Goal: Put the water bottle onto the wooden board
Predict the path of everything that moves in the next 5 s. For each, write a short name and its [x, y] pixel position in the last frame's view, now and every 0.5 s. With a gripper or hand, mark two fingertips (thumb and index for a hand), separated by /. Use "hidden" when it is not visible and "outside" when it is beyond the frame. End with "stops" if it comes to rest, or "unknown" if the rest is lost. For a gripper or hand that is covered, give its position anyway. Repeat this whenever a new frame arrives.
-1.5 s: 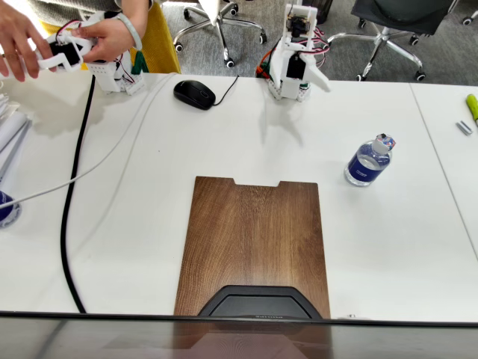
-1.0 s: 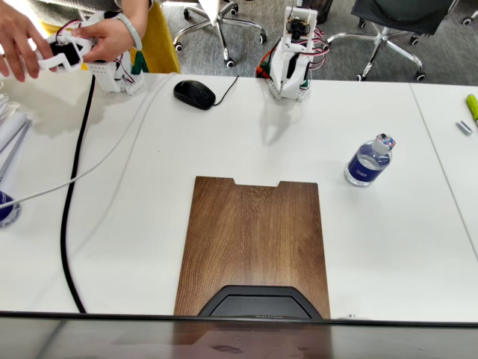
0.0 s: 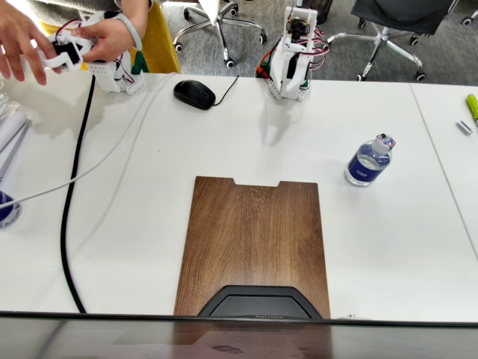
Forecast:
human hand on the left: [22, 58]/[58, 70] [27, 56]/[67, 57] [32, 54]/[75, 44] [29, 58]/[57, 64] [60, 64]/[88, 72] [67, 67]/[96, 76] [62, 57]/[92, 67] [66, 60]/[96, 70] [83, 88]/[113, 98] [91, 108]/[122, 117] [102, 118]/[135, 129]
human hand on the right: [72, 32]/[84, 59] [74, 32]/[88, 58] [76, 32]/[92, 58] [81, 32]/[99, 54] [94, 31]/[111, 48] [97, 31]/[115, 47] [90, 16]/[110, 32] [90, 16]/[112, 32] [104, 42]/[125, 61] [111, 61]/[131, 79] [122, 71]/[140, 87]
gripper: [282, 88]/[286, 89] [284, 82]/[344, 92] [292, 81]/[354, 91] [294, 84]/[356, 92] [326, 85]/[386, 80] [342, 83]/[397, 72] [341, 86]/[397, 75] [368, 86]/[433, 66] [365, 112]/[424, 92] [361, 132]/[417, 115] [365, 146]/[413, 135]

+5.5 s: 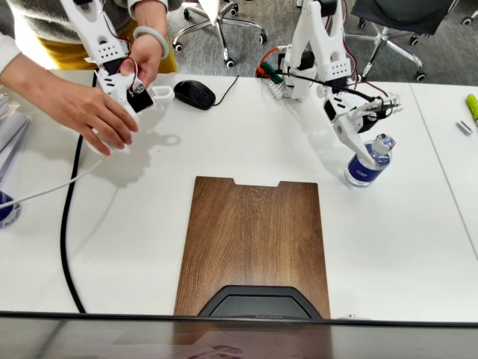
water bottle with blue label: [369, 161] [369, 161] [369, 161] [369, 161] [369, 161] [369, 161] [367, 163] [365, 162] [358, 157] [337, 156] [311, 166]
human hand on the left: [105, 121]/[137, 130] [109, 121]/[150, 104] [117, 120]/[169, 90] [116, 120]/[167, 96] [112, 122]/[162, 104] [115, 125]/[162, 109] [116, 125]/[155, 118] [111, 119]/[153, 126] [86, 95]/[126, 106] [57, 97]/[92, 112] [28, 108]/[60, 122]
human hand on the right: [123, 71]/[141, 87] [125, 70]/[143, 86] [129, 68]/[147, 85] [128, 69]/[147, 84] [125, 71]/[143, 86] [127, 73]/[145, 87] [128, 73]/[146, 87] [123, 67]/[143, 83] [105, 46]/[126, 68] [85, 48]/[106, 74] [68, 61]/[87, 88]
gripper: [373, 147]/[427, 128] [375, 146]/[429, 126] [379, 145]/[432, 123] [385, 144]/[435, 122] [386, 157]/[424, 142] [384, 159]/[418, 145] [387, 161]/[398, 156] [387, 160]/[398, 156] [383, 148]/[395, 145] [359, 148]/[370, 147] [327, 158]/[340, 159]

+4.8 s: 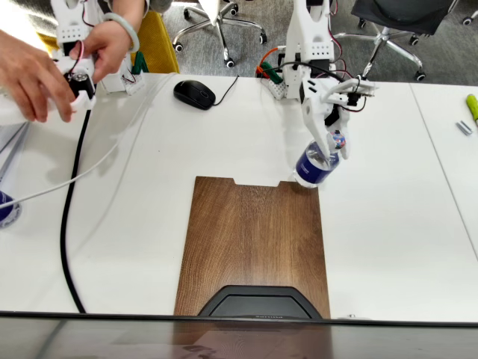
water bottle with blue label: [319, 160] [300, 175] [285, 189] [280, 199] [280, 203] stops
human hand on the left: [36, 102]/[69, 120] [17, 117]/[47, 125] [4, 132]/[30, 134] [1, 144]/[25, 148] [1, 150]/[28, 155] [6, 151]/[44, 158] [6, 148]/[52, 154] [7, 119]/[52, 126] [15, 90]/[61, 95] [29, 84]/[79, 80] [41, 79]/[93, 67]
human hand on the right: [72, 55]/[94, 81] [61, 71]/[77, 99] [50, 87]/[63, 115] [44, 100]/[59, 126] [44, 107]/[60, 131] [41, 106]/[57, 130] [36, 99]/[50, 124] [35, 72]/[51, 99] [45, 47]/[60, 74] [63, 41]/[77, 68] [78, 37]/[90, 62]
gripper: [335, 152]/[348, 153] [314, 169]/[328, 171] [285, 180]/[299, 184] [281, 194]/[296, 197] [277, 198]/[291, 201] [275, 198]/[301, 202] [274, 187]/[336, 198] [275, 166]/[340, 177] [281, 131]/[346, 140] [287, 121]/[345, 128] [291, 94]/[352, 101]

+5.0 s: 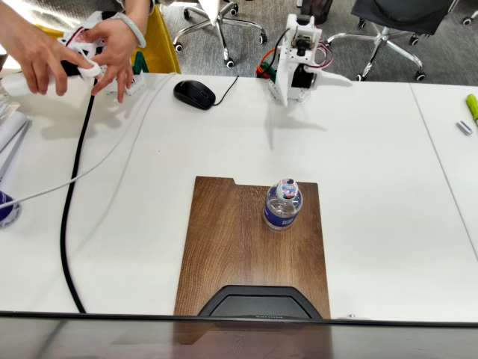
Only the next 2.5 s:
human hand on the left: [41, 79]/[93, 67] [37, 67]/[88, 57] [31, 60]/[70, 50] [13, 64]/[43, 69] [5, 60]/[25, 48] [11, 75]/[59, 55]
gripper: [291, 94]/[352, 101] [293, 85]/[356, 92] [296, 80]/[359, 88] stops

